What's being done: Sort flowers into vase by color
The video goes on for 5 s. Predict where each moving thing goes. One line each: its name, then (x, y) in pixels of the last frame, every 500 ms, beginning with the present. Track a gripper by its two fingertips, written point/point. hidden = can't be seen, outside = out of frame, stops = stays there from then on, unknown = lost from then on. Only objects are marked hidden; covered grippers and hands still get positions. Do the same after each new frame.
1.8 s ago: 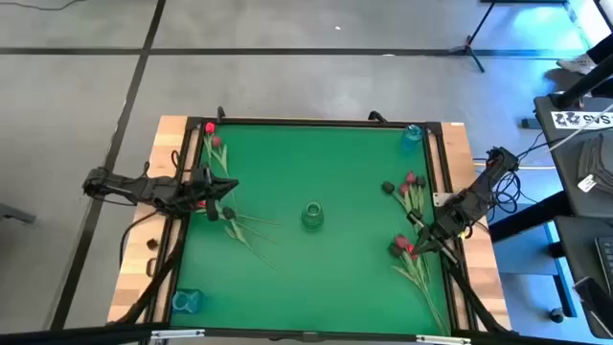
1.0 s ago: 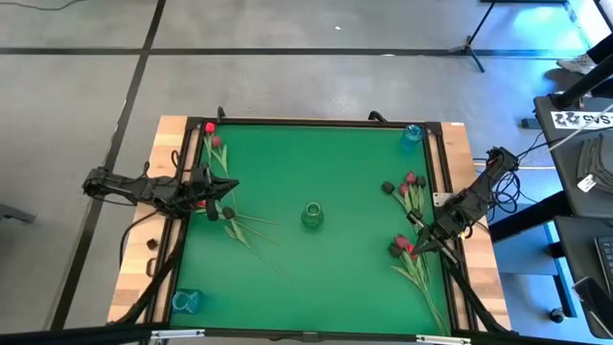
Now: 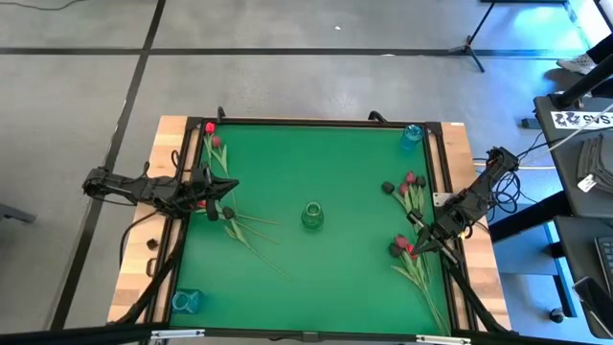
black tulip: (404, 205) (404, 205) (404, 205) (404, 205) (404, 205) (404, 205) (404, 204) (414, 157) (422, 110) (424, 90) (425, 92)
robot's right gripper: (411, 256)/(411, 256) (407, 226)/(407, 226) (387, 223)/(387, 223) (373, 212)/(373, 209) (387, 198)/(394, 189) (389, 197)/(396, 189) (391, 196)/(393, 193) (378, 157)/(379, 157) (410, 77)/(410, 77) (427, 67)/(428, 67) (417, 81)/(419, 81)

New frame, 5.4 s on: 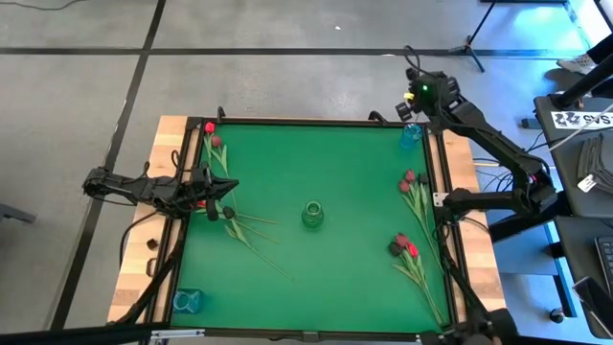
black tulip: (423, 206) (423, 206) (423, 206) (423, 206) (423, 206) (417, 205) (411, 204) (401, 207) (388, 212) (377, 217) (377, 217)
pink tulip: (417, 213) (417, 213) (417, 213) (417, 213) (417, 213) (415, 213) (413, 214) (411, 214) (407, 216) stops
robot's right gripper: (417, 94)/(424, 90) (414, 104)/(426, 97) (399, 154)/(407, 145) (412, 194)/(419, 185) (418, 193)/(425, 183) (426, 192)/(429, 189) (412, 190)/(412, 190) (371, 198)/(371, 197) (357, 206)/(359, 201) (353, 212)/(355, 204) (354, 210)/(356, 202)

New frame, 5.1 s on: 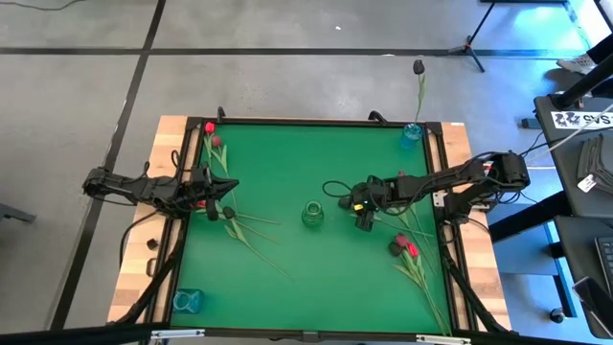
black tulip: (377, 217) (377, 215) (376, 196) (421, 141) (431, 108) (431, 107) (431, 106) (431, 106) (428, 107) stops
robot's right gripper: (354, 211)/(357, 203) (353, 209)/(354, 207) (347, 202)/(347, 202) (404, 124)/(405, 124) (434, 89)/(435, 88) (450, 76)/(451, 75) (447, 80)/(447, 80) (441, 88)/(442, 88) (439, 89)/(440, 89) (432, 93)/(432, 93) (429, 93)/(430, 93)

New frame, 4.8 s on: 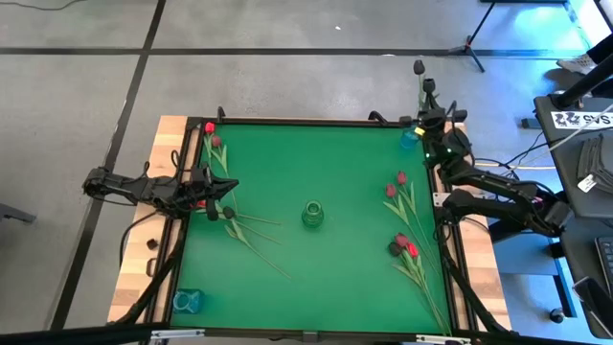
black tulip: (424, 109) (423, 111) (420, 111) (420, 110) (422, 110) (411, 112) (409, 117) stops
robot's right gripper: (429, 92)/(430, 92) (427, 95)/(428, 95) (421, 100)/(430, 98) (411, 107)/(424, 104) (414, 114)/(427, 111) (412, 122)/(424, 118) (398, 171)/(403, 165) (402, 196)/(406, 189) (385, 216)/(388, 207) (385, 242)/(388, 231) (381, 267)/(385, 257)

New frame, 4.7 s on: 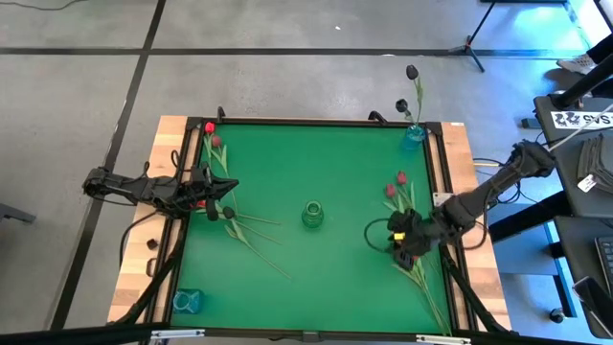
black tulip: (413, 278) (413, 278) (413, 278) (413, 278) (409, 278) (401, 281) (394, 286) (394, 286) (394, 286) (394, 285) (396, 276)
robot's right gripper: (385, 252)/(389, 242) (381, 274)/(386, 265) (384, 274)/(393, 268) (394, 263)/(404, 257) (392, 262)/(398, 259) (375, 261)/(377, 260) (363, 249)/(363, 247) (371, 273)/(375, 263) (377, 273)/(380, 266) (378, 272)/(381, 266) (377, 272)/(378, 270)

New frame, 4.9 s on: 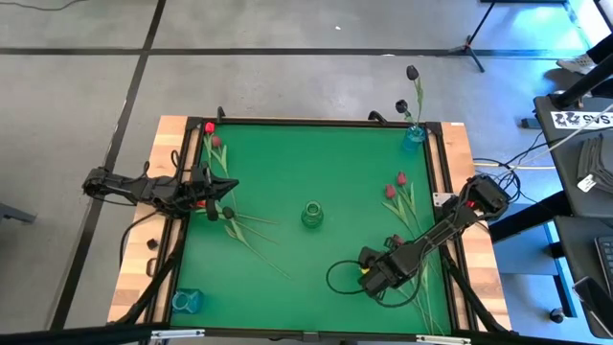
black tulip: (416, 100) (416, 100) (416, 100) (416, 100) (416, 100) (416, 100) (390, 127) (364, 154) (343, 176) stops
black tulip: (409, 118) (409, 118) (409, 118) (409, 118) (409, 118) (409, 118) (392, 139) (375, 160) (362, 177) stops
black tulip: (394, 285) (407, 243) (420, 202) (433, 161) (440, 110) (435, 90) (431, 91) (427, 91) (421, 99) (402, 132) (383, 165)
blue glass vase: (413, 139) (413, 139) (413, 139) (413, 139) (413, 139) (413, 139) (409, 145) (405, 151) (402, 156) hidden hidden
robot's right gripper: (376, 273)/(378, 269) (365, 260)/(365, 260) (355, 222)/(356, 221) (409, 126)/(409, 126) (453, 94)/(453, 94) (453, 70)/(453, 70) (439, 70)/(439, 70) (436, 70)/(437, 70) (410, 77)/(411, 77) (370, 124)/(370, 124) (360, 178)/(360, 177)

